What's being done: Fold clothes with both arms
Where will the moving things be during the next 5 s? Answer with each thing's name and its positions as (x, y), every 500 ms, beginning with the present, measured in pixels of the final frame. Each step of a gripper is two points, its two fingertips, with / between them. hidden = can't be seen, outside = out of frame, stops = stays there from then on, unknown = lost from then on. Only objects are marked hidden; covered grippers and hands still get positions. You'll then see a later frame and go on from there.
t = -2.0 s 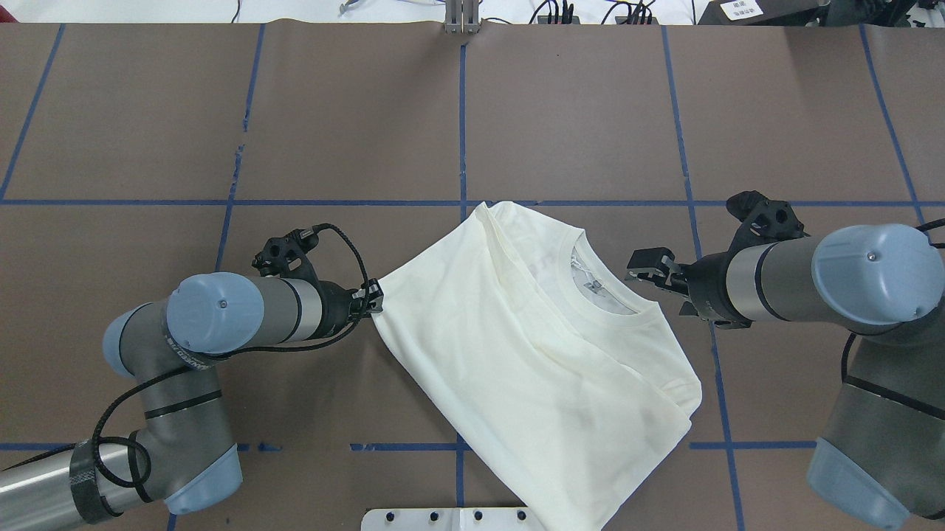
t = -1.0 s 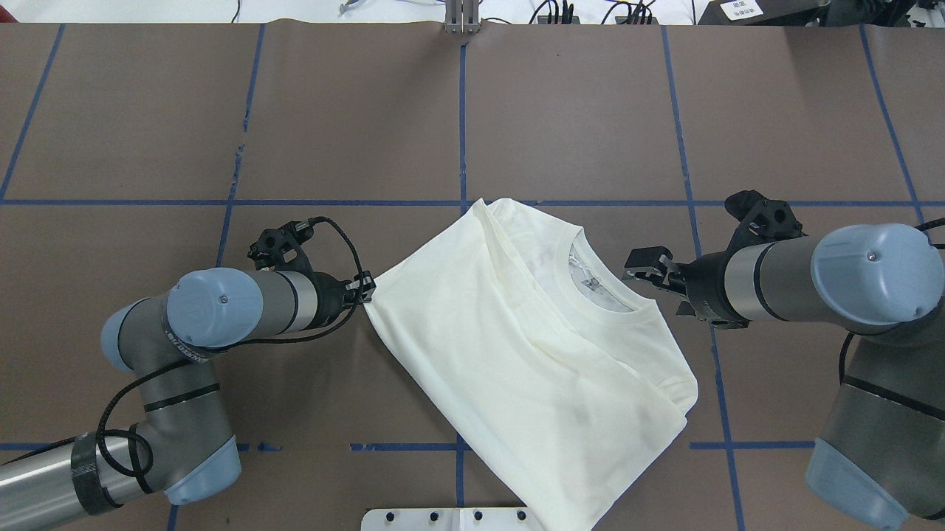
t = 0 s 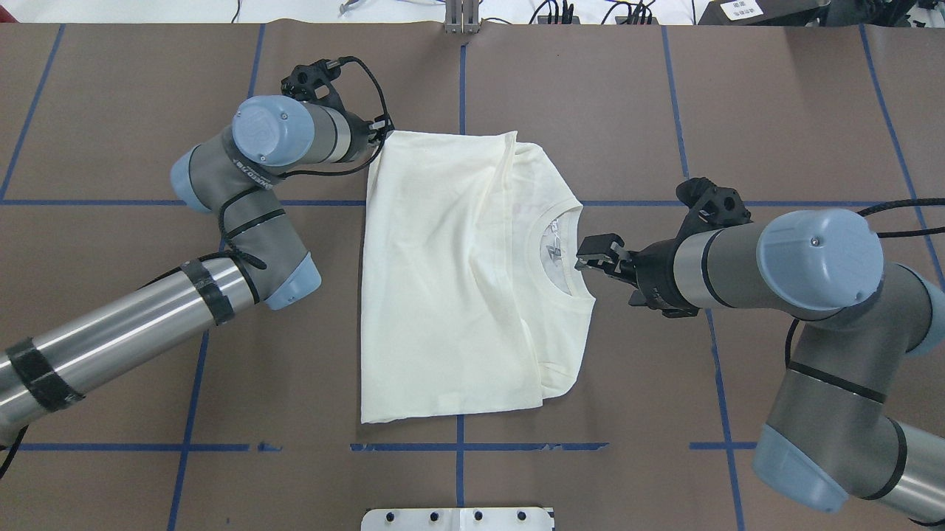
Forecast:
robot's left gripper: (380, 139)/(380, 138) (387, 132)/(399, 127) (374, 142)/(393, 134) (369, 145)/(389, 135) (368, 147)/(389, 137) (369, 149)/(390, 139) (368, 151)/(389, 141) (367, 152)/(388, 142) (365, 154)/(386, 144) (369, 161)/(390, 151) (369, 219)/(391, 205)
robot's right gripper: (579, 264)/(628, 297) (540, 282)/(589, 311) (512, 324)/(558, 358) (512, 359)/(556, 395) (515, 366)/(559, 402) (515, 369)/(559, 404) (514, 372)/(556, 406) (517, 375)/(548, 403) (525, 385)/(533, 392) (525, 385)/(526, 386) (528, 384)/(529, 385)

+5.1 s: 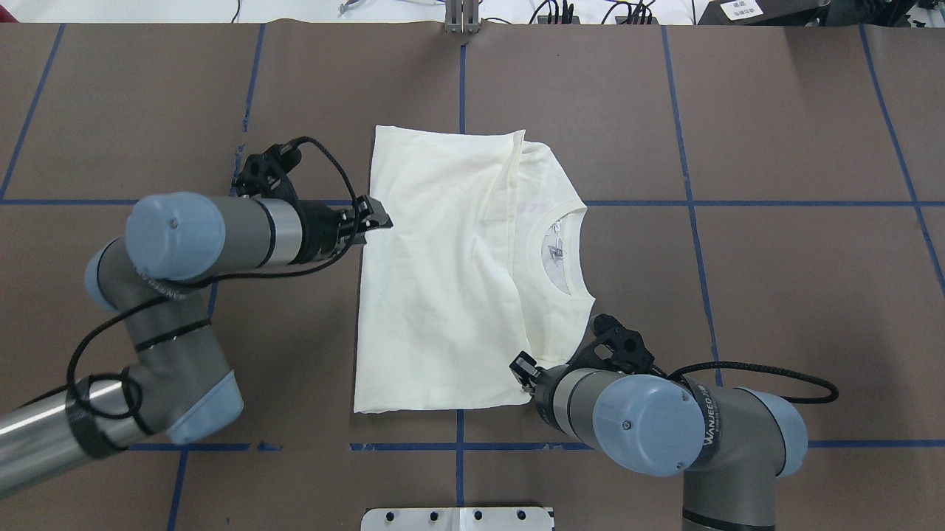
white T-shirt: (465, 271) (468, 276) (468, 276) (468, 276) (468, 276) (470, 285) (475, 303) (480, 321) (484, 328) (485, 286) (485, 275)
robot's left gripper: (366, 239)/(390, 224) (350, 375)/(380, 354) (355, 414)/(383, 393) (364, 415)/(387, 400) (358, 417)/(383, 400) (357, 419)/(379, 403) (374, 409)/(375, 408) (362, 427)/(364, 426) (374, 436)/(375, 435) (387, 312)/(389, 311) (379, 236)/(381, 235)
robot's right gripper: (529, 385)/(530, 386) (532, 389)/(533, 390) (533, 390)/(534, 391) (534, 390)/(535, 391) (534, 389)/(535, 390) (534, 387)/(535, 388) (534, 387)/(535, 388) (543, 421)/(545, 422) (557, 405)/(558, 406) (548, 281)/(549, 282) (531, 217)/(532, 218)

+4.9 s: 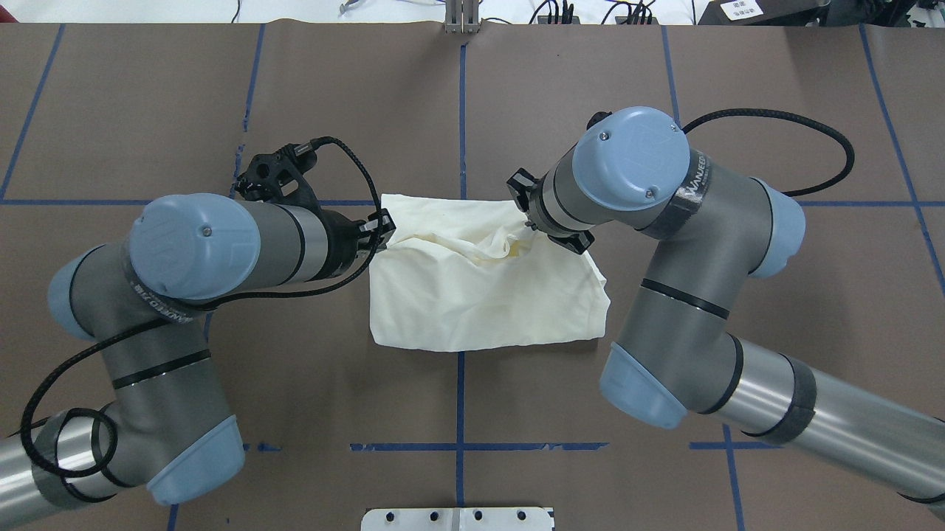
white T-shirt: (486, 276) (483, 268) (479, 262) (477, 255) (477, 255) (477, 255) (480, 255) stops
robot's left gripper: (380, 242)/(381, 241) (381, 211)/(383, 211) (391, 187)/(392, 186) (367, 174)/(387, 166) (359, 221)/(359, 221) (380, 261)/(380, 261) (393, 283)/(394, 283) (392, 307)/(392, 307) (394, 329)/(394, 329) (374, 349)/(375, 349) (402, 342)/(403, 342)
robot's right gripper: (532, 222)/(533, 223) (522, 199)/(523, 200) (522, 197)/(523, 197) (526, 198)/(527, 199) (526, 196)/(527, 197) (526, 194)/(527, 195) (527, 194)/(528, 195) (529, 195)/(530, 196) stops

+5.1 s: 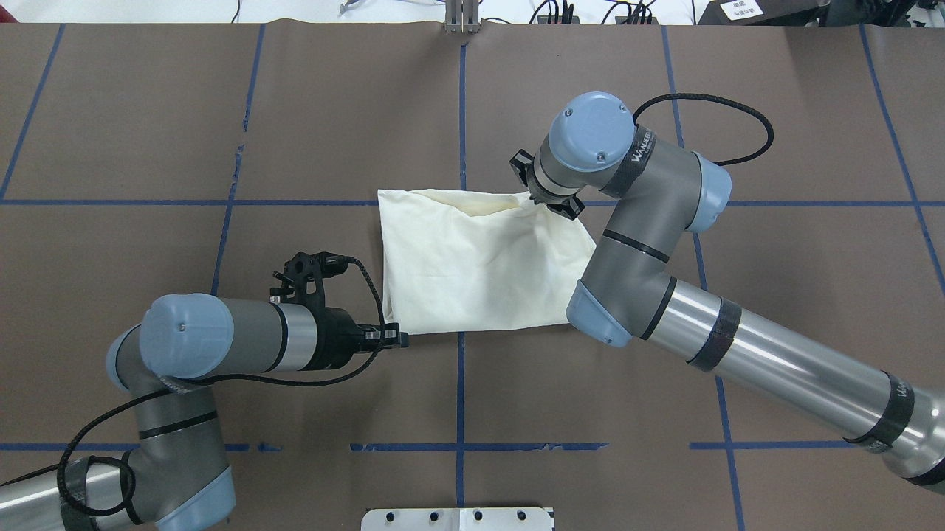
robot's left gripper: (407, 338)/(407, 338) (405, 316)/(405, 316) (395, 296)/(395, 296) (387, 283)/(387, 283) (359, 253)/(359, 253) (257, 216)/(257, 216) (69, 177)/(73, 179) outside outside outside outside
robot's right gripper: (536, 197)/(537, 198) (536, 197)/(537, 198) (537, 197)/(538, 198) (547, 188)/(555, 194) (597, 158)/(639, 178) (695, 125)/(748, 142) (861, 123)/(917, 125) outside outside outside outside

